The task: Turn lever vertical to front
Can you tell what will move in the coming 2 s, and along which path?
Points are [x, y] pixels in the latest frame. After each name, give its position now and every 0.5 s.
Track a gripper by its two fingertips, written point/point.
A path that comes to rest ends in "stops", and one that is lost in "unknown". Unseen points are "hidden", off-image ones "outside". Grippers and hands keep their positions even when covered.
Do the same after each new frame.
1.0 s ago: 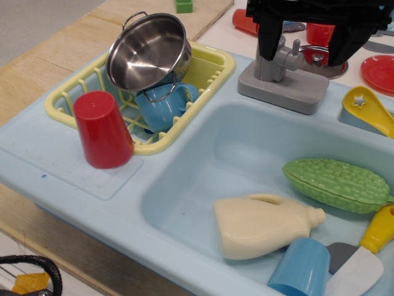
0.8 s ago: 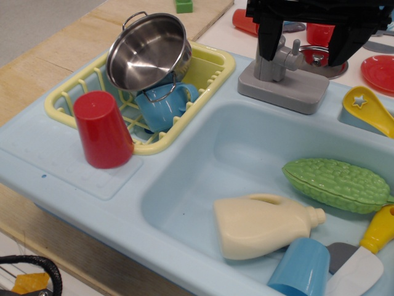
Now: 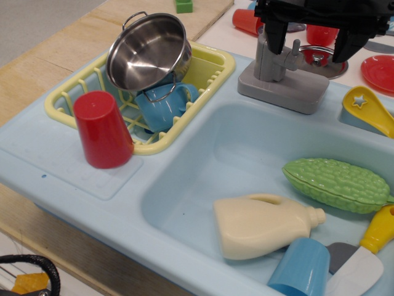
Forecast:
black robot gripper: [276, 54]/[337, 62] [286, 49]/[345, 61] [288, 47]/[317, 54] [288, 50]/[304, 53] [260, 91]/[271, 92]

